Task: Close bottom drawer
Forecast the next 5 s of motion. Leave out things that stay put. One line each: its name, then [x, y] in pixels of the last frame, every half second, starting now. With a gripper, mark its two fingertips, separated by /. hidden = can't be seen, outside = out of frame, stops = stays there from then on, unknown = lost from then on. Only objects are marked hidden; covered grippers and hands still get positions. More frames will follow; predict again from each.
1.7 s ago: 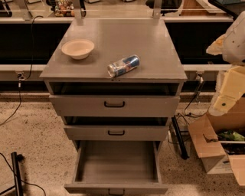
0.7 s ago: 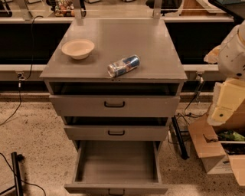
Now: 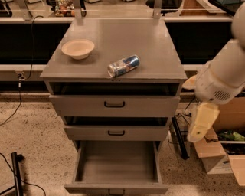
robot gripper with cream fingers: [183, 86]/[193, 140] [172, 109]/[180, 162] [164, 124]/[171, 174] [157, 134]/[165, 181] [149, 145]/[159, 188] [147, 146]/[159, 188] [146, 155]/[153, 187] [145, 165]/[148, 182] [145, 173]/[145, 175] [143, 177]/[143, 180] [141, 181]/[141, 184]

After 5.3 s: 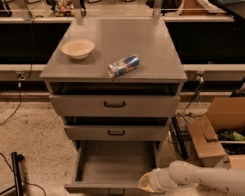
grey drawer with black handle: [117, 167] [117, 167] [117, 167] [117, 167] [117, 167] [117, 167] [117, 167] [117, 164] [117, 163] [117, 161] [117, 158]
robot gripper with cream fingers: [139, 184]/[140, 187] [137, 189]/[137, 191] [136, 194]/[136, 194] [137, 194]/[137, 194] [136, 194]/[137, 194] [135, 194]/[136, 194] [133, 194]/[133, 194] [132, 191]/[132, 194] [132, 189]/[132, 192] [132, 187]/[132, 191] [130, 183]/[130, 186]

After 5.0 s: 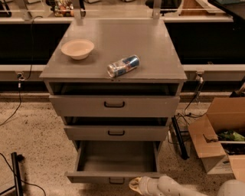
grey drawer with black handle: [117, 158] [117, 156] [118, 152] [118, 150] [118, 144] [118, 144] [118, 144] [118, 142] [118, 141] stops
robot gripper with cream fingers: [130, 183]/[130, 186] [130, 182]/[130, 185] [129, 178]/[129, 180] [127, 170]/[127, 173] [128, 167]/[128, 170] [127, 166]/[127, 169] [126, 163]/[126, 166] [128, 160]/[128, 163] [129, 158]/[129, 161] stops

